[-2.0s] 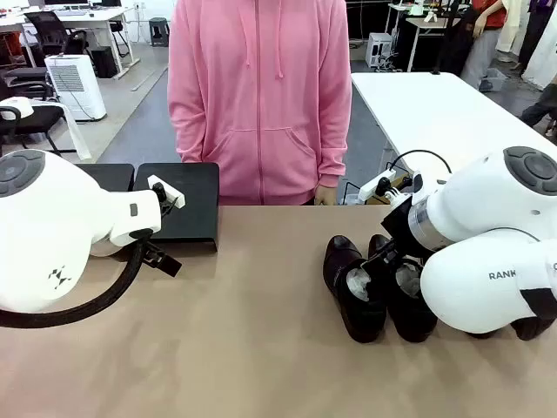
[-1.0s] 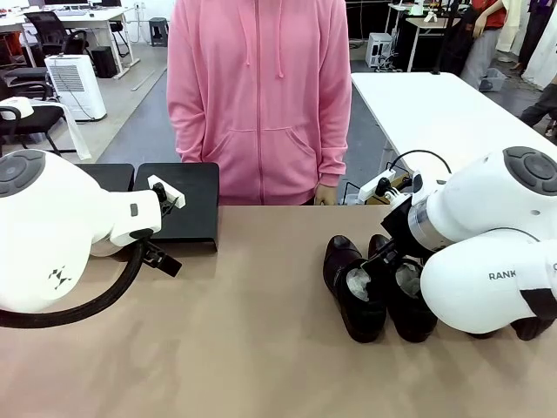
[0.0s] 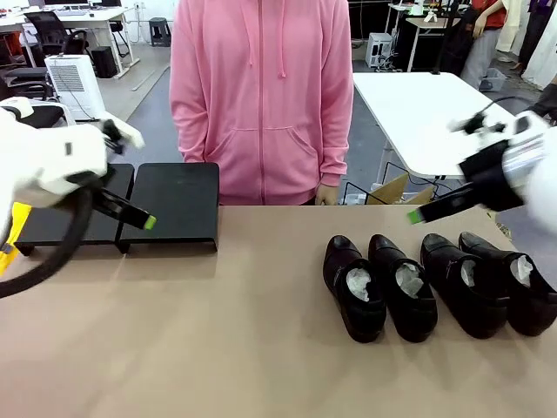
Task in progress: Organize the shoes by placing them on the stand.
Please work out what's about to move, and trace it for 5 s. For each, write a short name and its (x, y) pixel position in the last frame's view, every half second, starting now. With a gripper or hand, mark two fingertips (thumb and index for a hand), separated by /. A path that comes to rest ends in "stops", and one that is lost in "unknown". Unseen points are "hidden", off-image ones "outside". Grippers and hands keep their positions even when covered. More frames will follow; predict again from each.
black leather shoe: (354, 288) (354, 288) (354, 288) (354, 288) (342, 262) (309, 179) (294, 139) (297, 134) (306, 135) (302, 129) (299, 124)
hand on the right: (318, 205)/(326, 210) (316, 204)/(324, 209) (330, 195)/(343, 203) (330, 262)/(373, 265) (319, 239)/(360, 249) (294, 159)/(321, 177) (282, 122)/(302, 145) (290, 120)/(302, 153) (319, 119)/(309, 153) (317, 116)/(302, 148) (315, 114)/(295, 144)
robot's left gripper: (148, 223)/(115, 202) (94, 187)/(63, 174) (75, 174)/(45, 165) stops
robot's right gripper: (444, 205)/(414, 216) (533, 191)/(513, 197) (552, 191)/(535, 192) (555, 191)/(536, 193) (555, 191)/(536, 193) (545, 193)/(524, 198) outside/(530, 224) (555, 225)/(526, 241) (543, 234)/(520, 245) (516, 253)/(490, 259) (514, 254)/(488, 260)

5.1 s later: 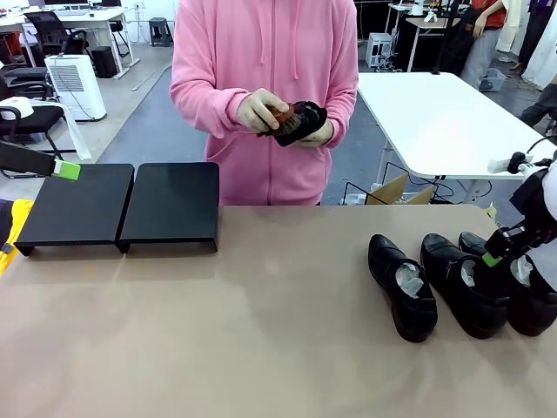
black leather shoe: (298, 123) (300, 124) (305, 129) (305, 127) (300, 111) (291, 122) (290, 139) (290, 143) (289, 144) (290, 143) (297, 133)
black leather shoe: (466, 286) (466, 286) (466, 286) (465, 286) (464, 286) (473, 239) (430, 196) (392, 201) (356, 218) (324, 239) (308, 273)
brown wooden shoe brush: (278, 120) (288, 106) (284, 114) (292, 104) (285, 95) (276, 96) (277, 117) (281, 121) (285, 121) (288, 120) (287, 114)
hand on the left: (280, 108)/(287, 110) (296, 92)/(304, 92) (289, 101)/(297, 100) (301, 91)/(310, 89) (290, 85)/(298, 84) (281, 91)/(289, 95) (287, 107)/(298, 112) (291, 109)/(303, 115) (295, 109)/(307, 114) (297, 107)/(309, 112) (294, 100)/(304, 103)
hand on the right: (315, 113)/(294, 143) (318, 114)/(296, 144) (321, 116)/(305, 148) (322, 117)/(306, 147) (320, 116)/(306, 131) (313, 118)/(304, 143) (310, 117)/(313, 141) stops
robot's right gripper: (513, 256)/(487, 262) (507, 271)/(480, 276) (504, 289)/(478, 294) (497, 298)/(479, 301) (490, 299)/(488, 299) (504, 255)/(502, 255) (473, 209)/(471, 209) (362, 251)/(360, 251) (369, 247)/(367, 247) (342, 259)/(340, 259) (302, 327)/(300, 327)

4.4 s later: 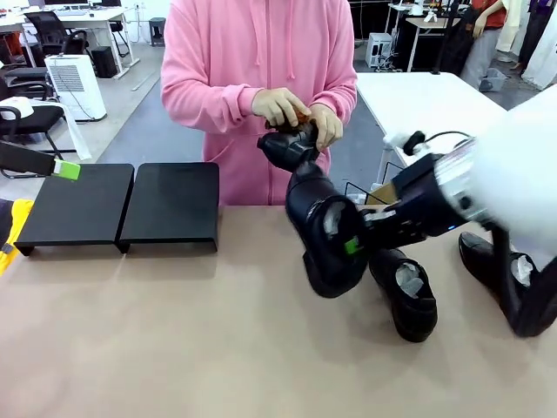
black leather shoe: (289, 145) (296, 135) (302, 124) (309, 113) (318, 113) (328, 113) (335, 113) (341, 112) (345, 111) (342, 109) (339, 107)
black leather shoe: (327, 232) (311, 266) (295, 300) (279, 334) stops
brown wooden shoe brush: (288, 121) (287, 115) (286, 109) (285, 103) (291, 99) (298, 96) stops
hand on the left: (298, 109)/(310, 113) (294, 102)/(305, 105) (291, 95)/(299, 97) (288, 88)/(294, 89) (295, 84)/(302, 84) (301, 81)/(310, 79) (303, 79)/(312, 77) (301, 80)/(310, 77) (300, 80)/(309, 77) (303, 79)/(312, 77) (307, 79)/(316, 77)
hand on the right: (310, 114)/(319, 146) (316, 111)/(317, 143) (322, 108)/(315, 139) (328, 104)/(313, 135) (319, 106)/(308, 134) (309, 107)/(303, 132) (308, 108)/(304, 130) (312, 107)/(310, 127) (317, 106)/(315, 125) (323, 107)/(319, 129) (328, 107)/(323, 133)
robot's left gripper: (75, 173)/(45, 165) (75, 173)/(45, 165) (75, 173)/(44, 165) (75, 173)/(44, 165) (75, 173)/(44, 165) (75, 173)/(44, 165) (97, 179)/(68, 168) (231, 213)/(190, 203) (237, 222)/(194, 213) (253, 239)/(205, 232) (290, 285)/(231, 284)
robot's right gripper: (353, 250)/(351, 250) (305, 320)/(303, 320) (301, 333)/(299, 333) (307, 352)/(291, 350) (320, 338)/(281, 330) (326, 346)/(279, 336) (331, 335)/(285, 325) (444, 252)/(399, 227) (474, 249)/(427, 222) (555, 235)/(503, 210) outside/(528, 211)

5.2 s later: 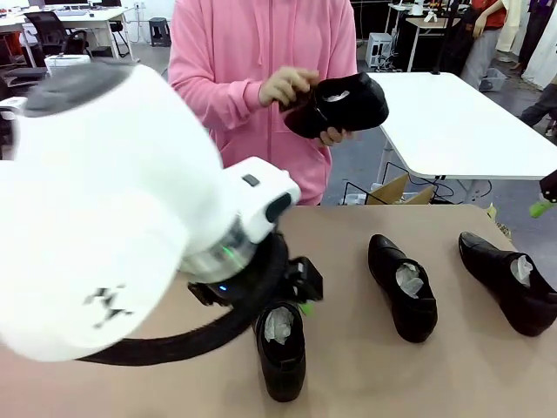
black leather shoe: (338, 106) (343, 113) (349, 120) (351, 125) (345, 122) (351, 114) (350, 110) (353, 119) (327, 131) (314, 132) (317, 164)
black leather shoe: (279, 334) (279, 334) (279, 334) (279, 334) (279, 334) (279, 334) (281, 334) (216, 302) (122, 225) (106, 186) (118, 180)
brown wooden shoe brush: (297, 96) (292, 106) (288, 116) (287, 121) (297, 107) (303, 99) (300, 99) (286, 97) (238, 117) (226, 123) (235, 127)
hand on the left: (308, 78)/(318, 77) (304, 90)/(313, 89) (299, 101)/(309, 102) (297, 106)/(307, 108) (302, 92)/(312, 93) (305, 86)/(312, 97) (303, 85)/(310, 97) (289, 84)/(298, 96) (241, 105)/(245, 121) (229, 110)/(233, 129) (238, 114)/(240, 133)
hand on the right: (331, 107)/(325, 134) (339, 106)/(333, 141) (347, 105)/(341, 147) (351, 104)/(343, 150) (337, 103)/(325, 138) (335, 103)/(325, 132) (333, 101)/(333, 127) (335, 104)/(333, 133) (317, 106)/(316, 145) (306, 105)/(308, 143) (307, 138)/(331, 166)
robot's left gripper: (308, 310)/(247, 309) (324, 320)/(269, 315) (345, 334)/(292, 332) (334, 333)/(284, 334) (324, 344)/(292, 343) (305, 342)/(299, 341) (303, 340)/(301, 340) (232, 301)/(229, 301) (123, 230)/(120, 230) (115, 190)/(112, 190) (132, 190)/(130, 189)

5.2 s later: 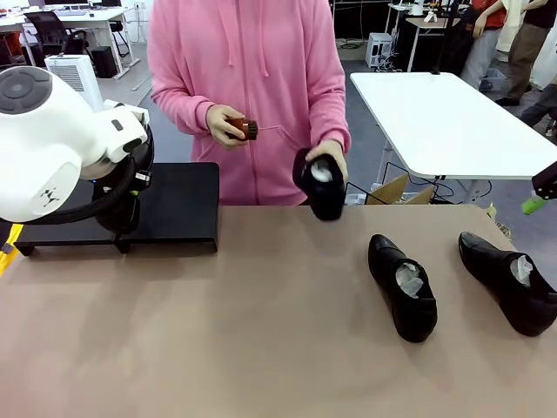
black leather shoe: (320, 183) (346, 275) (349, 293) stops
black leather shoe: (404, 288) (404, 288) (404, 288) (404, 288) (404, 288) (404, 288) (404, 287) (404, 278) (402, 242) (316, 125) (278, 118)
black leather shoe: (123, 180) (124, 184) (131, 181) (139, 188) (143, 189) stops
brown wooden shoe brush: (241, 130) (238, 135) (238, 138) (238, 138) (242, 137) (244, 135) (246, 134) (249, 134) (254, 134) (254, 131) (223, 128)
hand on the left: (245, 117)/(245, 136) (242, 123)/(237, 143) (243, 126)/(237, 146) (242, 126)/(237, 146) (245, 125)/(243, 145) (247, 123)/(246, 143) (250, 122)/(249, 142) (253, 122)/(249, 142) (259, 123)/(255, 144) (257, 118)/(259, 139) (225, 115)/(226, 136)
hand on the right: (307, 159)/(345, 180) (328, 250)/(367, 268) (337, 266)/(373, 280) (332, 250)/(368, 268) (338, 204)/(355, 209) (351, 197)/(368, 201) (364, 198)/(383, 201) (373, 230)/(407, 233) (382, 217)/(414, 220) (310, 108)/(318, 148) (284, 99)/(285, 138)
robot's left gripper: (135, 191)/(133, 190) (135, 195)/(133, 195) (140, 193)/(138, 192) (146, 195)/(144, 194) (153, 195)/(150, 194) (160, 193)/(142, 189) (159, 188)/(140, 185) (161, 190)/(143, 187) (181, 193)/(162, 191) (187, 241)/(166, 241) (169, 241)/(148, 242)

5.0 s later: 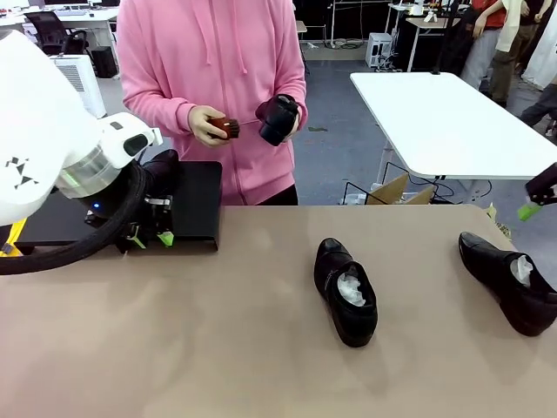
black leather shoe: (278, 118) (266, 117) (269, 116) (288, 113) (292, 110) (295, 115) (293, 110) (290, 111) (289, 123) (289, 135) (287, 143)
black leather shoe: (511, 284) (511, 284) (511, 284) (511, 284) (511, 284) (511, 284) (511, 284) (511, 284) (517, 269) (527, 243) (529, 219)
brown wooden shoe brush: (223, 128) (233, 108) (250, 100) (272, 102) (273, 103) (281, 98) (279, 91) (271, 88) (272, 97) (279, 110) (282, 118)
hand on the left: (225, 115)/(226, 136) (238, 94)/(236, 112) (256, 85)/(251, 102) (277, 84)/(272, 101) (279, 84)/(272, 101) (290, 79)/(283, 95) (287, 73)/(281, 90) (279, 74)/(283, 85) (281, 84)/(291, 91) (289, 97)/(300, 104) (292, 106)/(303, 113)
hand on the right: (284, 99)/(285, 138) (280, 101)/(274, 136) (288, 102)/(277, 134) (309, 101)/(295, 132) (316, 101)/(296, 131) (318, 107)/(297, 136) (317, 106)/(301, 128) (313, 103)/(308, 125) (311, 104)/(313, 130) (309, 107)/(314, 135) (308, 109)/(314, 138)
robot's right gripper: outside/(521, 217) (535, 250)/(491, 253) (536, 260)/(493, 269) (529, 279)/(485, 285) (521, 279)/(477, 283) (518, 283)/(474, 285) (517, 285)/(474, 286) (507, 288)/(483, 288) (500, 287)/(497, 287) (507, 267)/(504, 266) (513, 210)/(509, 209)

